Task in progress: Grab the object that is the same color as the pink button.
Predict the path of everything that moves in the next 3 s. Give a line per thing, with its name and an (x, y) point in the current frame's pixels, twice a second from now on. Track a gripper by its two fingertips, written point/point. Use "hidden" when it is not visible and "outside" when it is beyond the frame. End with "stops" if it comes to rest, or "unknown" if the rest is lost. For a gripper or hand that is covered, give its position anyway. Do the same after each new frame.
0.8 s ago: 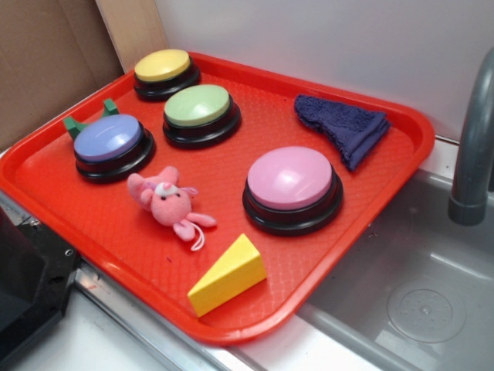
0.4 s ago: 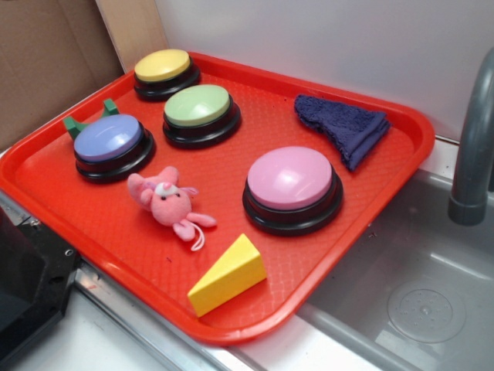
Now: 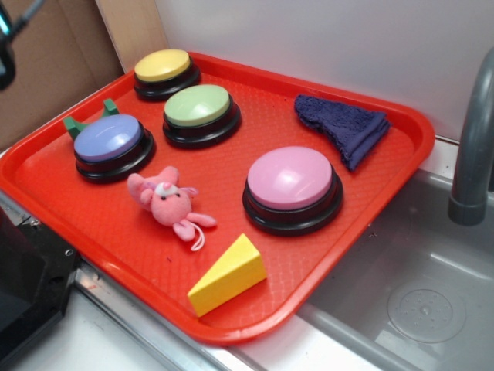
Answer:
pink plush bunny: (168, 204) (169, 203) (171, 200) (175, 200) (181, 203) (170, 161) (164, 135)
black robot gripper: outside (59, 192)/(87, 126) (109, 220)/(146, 156) (140, 233)/(180, 172) (157, 230)/(191, 179) (147, 198)/(172, 148) (141, 179)/(161, 129)

